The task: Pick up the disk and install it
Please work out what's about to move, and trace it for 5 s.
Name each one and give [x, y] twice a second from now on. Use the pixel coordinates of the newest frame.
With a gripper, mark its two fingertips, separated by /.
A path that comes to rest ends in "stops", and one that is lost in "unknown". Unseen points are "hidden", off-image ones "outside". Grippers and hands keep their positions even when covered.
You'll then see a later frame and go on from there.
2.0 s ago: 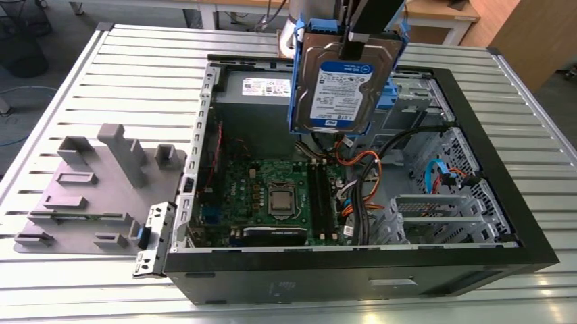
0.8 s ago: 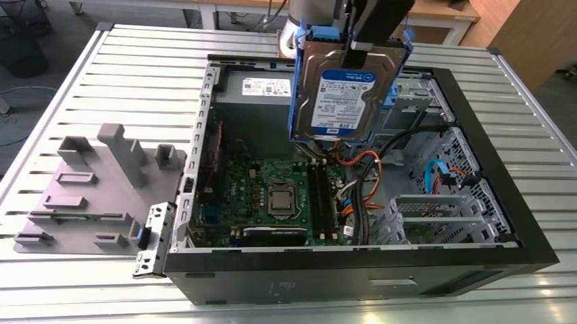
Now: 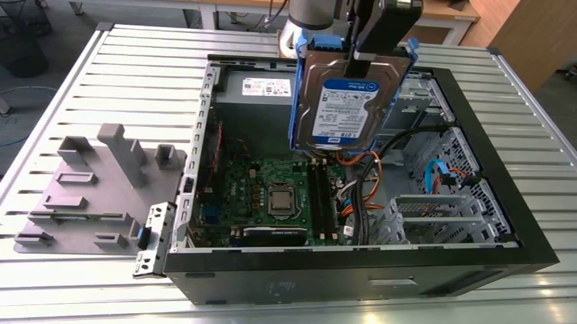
hard disk in blue caddy: [348, 99] [350, 105] [352, 110] [353, 115] [356, 122] [358, 130] [360, 138] [363, 146] [365, 153] [366, 155] [367, 157]
black two-finger gripper: [355, 76]/[353, 68] [357, 82]/[355, 74] [359, 88]/[357, 80] [360, 93]/[359, 85] [362, 100]/[360, 92] [365, 109]/[363, 100] [367, 118]/[366, 109] [370, 127]/[368, 118] [372, 135]/[370, 126] [372, 137]/[371, 128] [373, 140]/[371, 130]

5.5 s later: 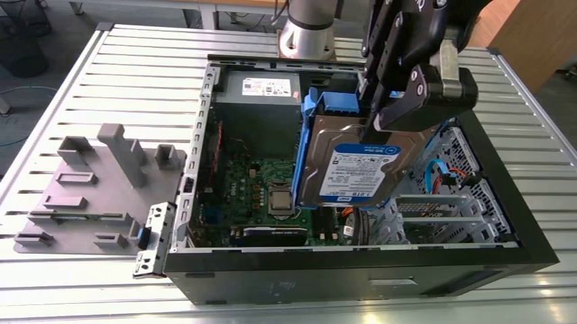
hard disk in blue caddy: [368, 159] [368, 159] [370, 159] [376, 159] [385, 160] [395, 160] [407, 161] [417, 161] [426, 161] [433, 162] [441, 162]
black two-finger gripper: [374, 142]/[372, 132] [375, 142]/[373, 132] [376, 142]/[374, 132] [384, 143]/[381, 133] [394, 143]/[391, 134] [407, 144]/[403, 134] [420, 145]/[416, 135] [432, 145]/[428, 135] [442, 146]/[438, 136] [450, 146]/[446, 137] [460, 147]/[455, 137]

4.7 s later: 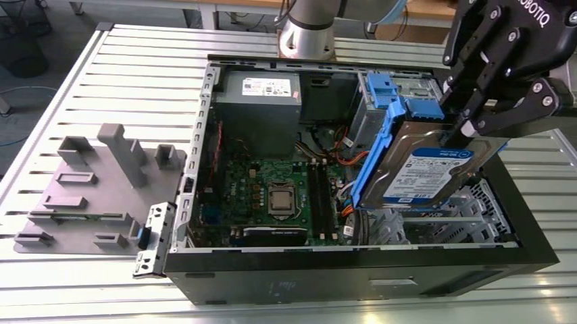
hard disk in blue caddy: [435, 162] [444, 162] [452, 163] [460, 163] [467, 163] [471, 164] [475, 165] [480, 166] stops
black two-finger gripper: [453, 147]/[449, 137] [464, 148]/[459, 138] [473, 148]/[468, 139] [484, 149]/[478, 139] [493, 150]/[486, 140] [498, 151]/[492, 141] [504, 152]/[498, 142] [510, 153]/[504, 143] stops

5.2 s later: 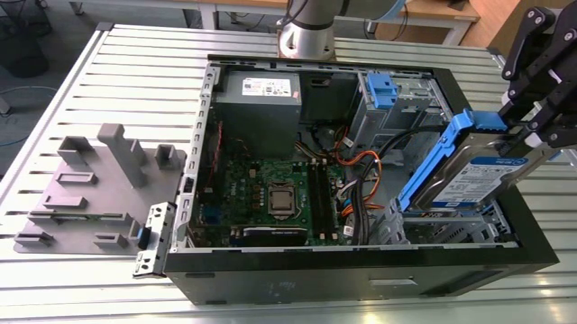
hard disk in blue caddy: [481, 168] [481, 169] [480, 170] [480, 170] [477, 172] [474, 175] [470, 178] [466, 182] [463, 185] [460, 188] [457, 189]
black two-finger gripper: [510, 156]/[504, 146] [510, 157]/[504, 147] [509, 158]/[503, 148] [508, 158]/[502, 148] [505, 161]/[499, 151] [500, 166]/[494, 156] [494, 170]/[489, 160] [489, 175]/[483, 165] [483, 179]/[478, 169] [477, 184]/[473, 174] [474, 186]/[469, 176]

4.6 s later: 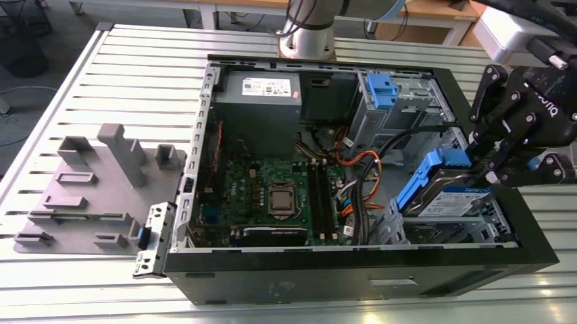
hard disk in blue caddy: [459, 188] [457, 190] [455, 191] [453, 193] [451, 195] [448, 197] [446, 200] [442, 203] [440, 205] [438, 207] [435, 209]
black two-finger gripper: [476, 184]/[472, 175] [473, 187]/[469, 177] [470, 189]/[466, 179] [468, 192]/[463, 182] [464, 194]/[460, 184] [460, 198]/[455, 188] [455, 202]/[451, 192] [451, 206]/[447, 196] [448, 209]/[444, 199] [446, 211]/[442, 200] [446, 212]/[440, 196]

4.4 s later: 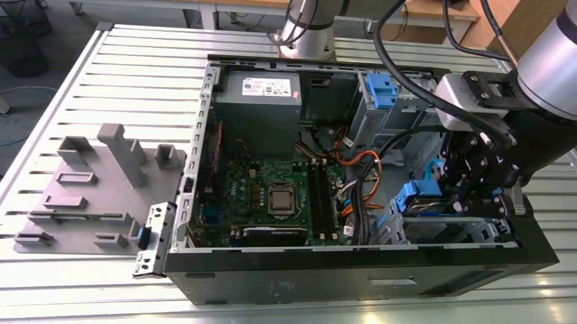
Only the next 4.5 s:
hard disk in blue caddy: [438, 206] [435, 209] [433, 211] [430, 214] stops
black two-finger gripper: [446, 211]/[443, 201] [446, 211]/[441, 197] [446, 212]/[439, 193] [446, 213]/[437, 190] [446, 214]/[435, 186] [446, 214]/[435, 185] [447, 214]/[435, 185] [447, 212]/[435, 184] stops

